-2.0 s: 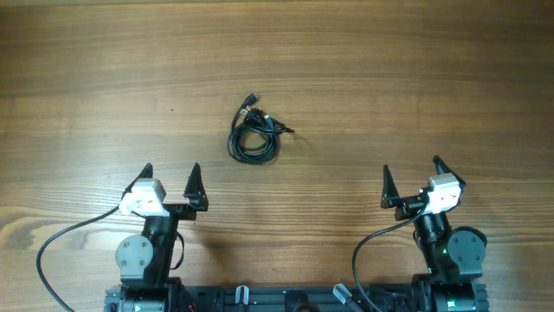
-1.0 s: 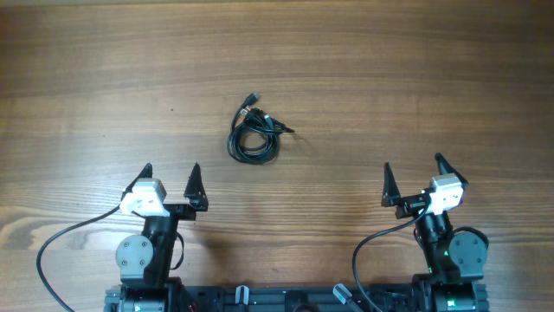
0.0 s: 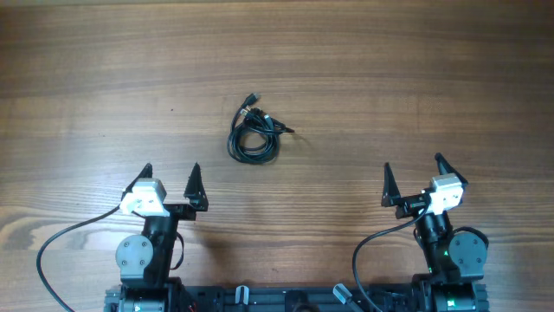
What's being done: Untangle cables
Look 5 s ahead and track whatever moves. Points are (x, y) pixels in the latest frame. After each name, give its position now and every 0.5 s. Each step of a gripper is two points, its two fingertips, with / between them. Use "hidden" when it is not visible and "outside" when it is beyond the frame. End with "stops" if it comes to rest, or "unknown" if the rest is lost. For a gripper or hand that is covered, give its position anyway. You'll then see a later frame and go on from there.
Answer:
robot's left gripper: (151, 165)/(195, 165) (151, 165)/(195, 165) (151, 165)/(195, 165) (148, 164)/(193, 164) (143, 153)/(191, 159) (80, 170)/(152, 191) (139, 107)/(190, 104) (199, 120)/(199, 120) (227, 125)/(230, 125) (221, 130)/(256, 126) (198, 127)/(239, 114)
robot's right gripper: (387, 165)/(435, 155) (387, 165)/(435, 155) (387, 165)/(435, 155) (387, 165)/(435, 155) (380, 166)/(426, 151) (407, 180)/(466, 151) (387, 111)/(434, 99) (358, 101)/(362, 102) (324, 113)/(343, 119) (285, 118)/(317, 126) (280, 122)/(309, 133)

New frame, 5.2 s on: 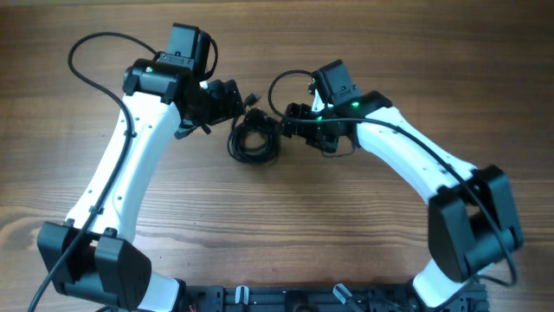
robot's left gripper: (198, 124)/(238, 109) (206, 142)/(245, 126) (212, 143)/(237, 132) (210, 143)/(234, 133) (212, 151)/(235, 141) (216, 159)/(236, 150) (222, 151)/(235, 145) (228, 146)/(232, 144) (231, 148)/(234, 148) (232, 150)/(243, 149) (228, 151)/(249, 148)
robot's right gripper: (278, 131)/(306, 142) (271, 154)/(297, 167) (286, 168)/(286, 168) (281, 151)/(294, 157) (286, 140)/(311, 152) (290, 159)/(312, 164) (282, 125)/(304, 123) (266, 134)/(291, 127) (264, 115)/(291, 105) (267, 118)/(295, 107) (262, 134)/(286, 121)

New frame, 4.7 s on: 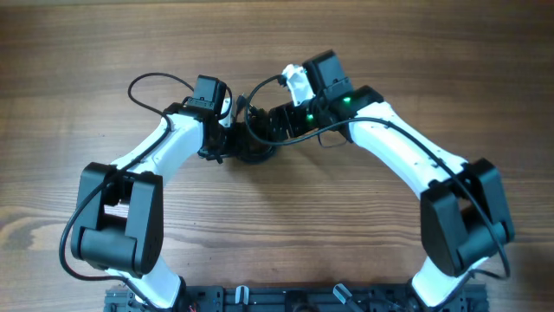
robot's left gripper: (229, 151)/(249, 148) (230, 151)/(247, 149) (230, 149)/(243, 147) (225, 148)/(233, 146) (227, 147)/(232, 146) (224, 148)/(235, 145) (207, 152)/(240, 141) (209, 119)/(219, 116) (215, 121)/(233, 115) (221, 124)/(239, 119) (232, 125)/(249, 121)
robot's right gripper: (265, 127)/(291, 115) (270, 133)/(281, 126) (273, 136)/(273, 136) (262, 119)/(262, 118) (264, 115)/(265, 114) (280, 125)/(281, 125) (293, 122)/(294, 121) (298, 127)/(299, 127) (295, 147)/(295, 146) (266, 162)/(290, 159) (261, 160)/(292, 158)

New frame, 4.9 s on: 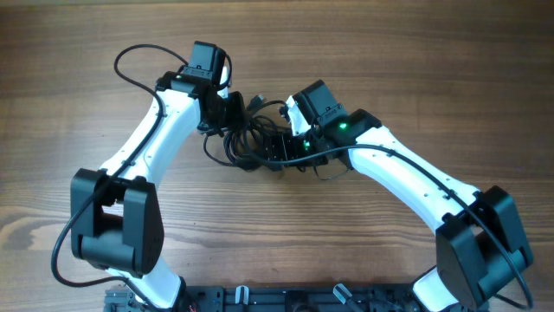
tangled black cables: (251, 140) (251, 140) (254, 135) (256, 130) (257, 127) (257, 127) (254, 127) (253, 126) (253, 126) (253, 127) (260, 146)
robot's left gripper: (229, 124)/(247, 120) (242, 135)/(257, 132) (250, 134)/(250, 134) (240, 115)/(242, 115) (237, 122)/(242, 121) (236, 118)/(241, 117) (227, 129)/(236, 126) (227, 127)/(236, 125) (227, 131)/(237, 129) (226, 138)/(237, 135) (225, 138)/(236, 135)
robot's right gripper: (261, 161)/(292, 157) (260, 160)/(293, 158) (260, 161)/(293, 158) (261, 158)/(297, 155) (265, 141)/(294, 138) (270, 130)/(270, 130) (249, 129)/(264, 130) (242, 129)/(257, 130) (242, 124)/(257, 126) (248, 128)/(248, 128) (251, 130)/(252, 130)

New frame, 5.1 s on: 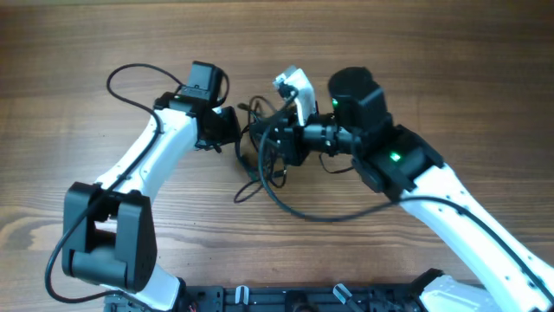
tangled black cables: (261, 150) (256, 157) (250, 164) (248, 167) (255, 172) (265, 162) (248, 144) (241, 137) (258, 132) (280, 130) (273, 146)
robot's left gripper: (223, 137)/(234, 134) (208, 123)/(225, 109) (222, 131)/(234, 130) (245, 133)/(256, 139) (257, 138)/(264, 143) (251, 132)/(251, 133) (221, 129)/(223, 129) (190, 141)/(192, 140) (174, 143)/(176, 142) (170, 144)/(173, 142) (165, 144)/(168, 142)
robot's right gripper: (251, 129)/(252, 129) (249, 133)/(249, 133) (247, 139)/(247, 138) (247, 139)/(247, 138) (247, 139)/(247, 139) (247, 139)/(247, 139) (251, 137)/(251, 136) (288, 115)/(288, 115) (378, 102)/(378, 102) (456, 105)/(456, 105) (501, 131)/(501, 132)

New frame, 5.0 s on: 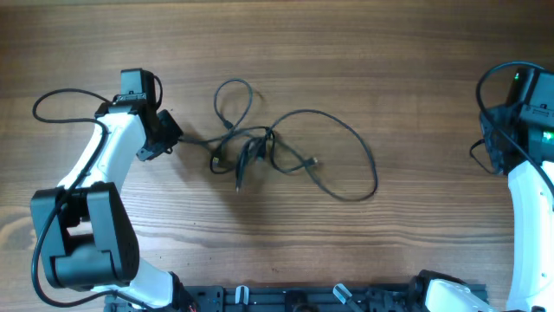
tangled black cables: (273, 146) (273, 147) (273, 147) (273, 146) (272, 146) (272, 146) (271, 146) (271, 146) (270, 144) (269, 142) (264, 136)
robot's left gripper: (165, 144)/(168, 142) (168, 143)/(172, 140) (169, 143)/(174, 139) (155, 151)/(189, 128) (169, 120)/(201, 95) (221, 137)/(248, 135) (230, 148)/(258, 151) (233, 146)/(260, 149) (242, 135)/(258, 135) (241, 130)/(258, 130) (246, 125)/(255, 125)
robot's right gripper: (501, 131)/(501, 132) (447, 111)/(460, 130) (346, 126)/(363, 136) (297, 147)/(315, 152) (293, 147)/(311, 151) (291, 148)/(308, 153) stops

